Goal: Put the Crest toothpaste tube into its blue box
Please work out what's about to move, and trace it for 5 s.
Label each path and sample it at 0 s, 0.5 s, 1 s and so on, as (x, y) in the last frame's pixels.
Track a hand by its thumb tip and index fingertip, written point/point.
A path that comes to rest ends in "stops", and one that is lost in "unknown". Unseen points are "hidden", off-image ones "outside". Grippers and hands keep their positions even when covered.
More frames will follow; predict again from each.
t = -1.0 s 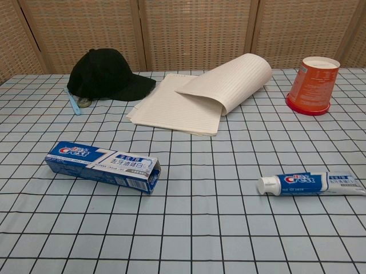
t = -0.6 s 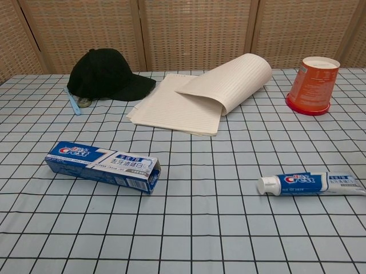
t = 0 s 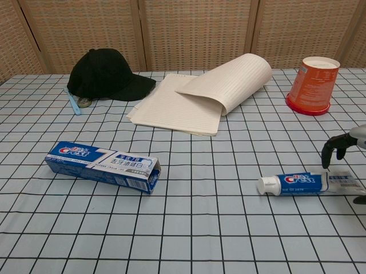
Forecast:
Crest toothpaste tube: (312, 184) (312, 184) (312, 182) (315, 173) (330, 151) (339, 140) (344, 134) (333, 100) (316, 32) (304, 17) (301, 18)
blue toothpaste box: (104, 167) (104, 167) (104, 167) (104, 167) (104, 167) (104, 167) (104, 167) (128, 120) (163, 103) (181, 94) (187, 89)
left robot hand: outside outside outside outside (42, 160)/(89, 112) (68, 176)/(111, 137) (85, 183)/(115, 151) (117, 138)/(126, 106) (153, 123)/(157, 91) (170, 116)/(173, 83) (176, 112)/(179, 79)
right robot hand: (353, 201)/(325, 167) (329, 200)/(305, 171) (321, 191)/(307, 170) (323, 182)/(314, 162) (341, 162)/(334, 141) (352, 151)/(345, 129) (357, 145)/(351, 124) (351, 111)/(343, 87) (341, 41)/(334, 16) (330, 23)/(323, 0) (327, 24)/(318, 1)

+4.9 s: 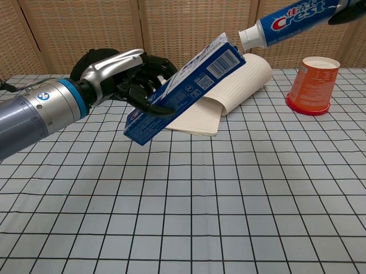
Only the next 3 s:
Crest toothpaste tube: (301, 17) (302, 26) (290, 29) hidden hidden hidden hidden
blue toothpaste box: (185, 89) (195, 87) (211, 87) (214, 82) (173, 86) (136, 115) (121, 149)
left robot hand: (174, 112)/(177, 79) (184, 111)/(188, 77) (198, 112)/(200, 77) (202, 107)/(201, 74) (162, 108)/(167, 75) (127, 132)/(135, 102) (114, 156)/(132, 111)
right robot hand: (328, 22)/(320, 0) (323, 33)/(311, 6) (303, 38)/(289, 13) (308, 24)/(290, 0) outside outside outside

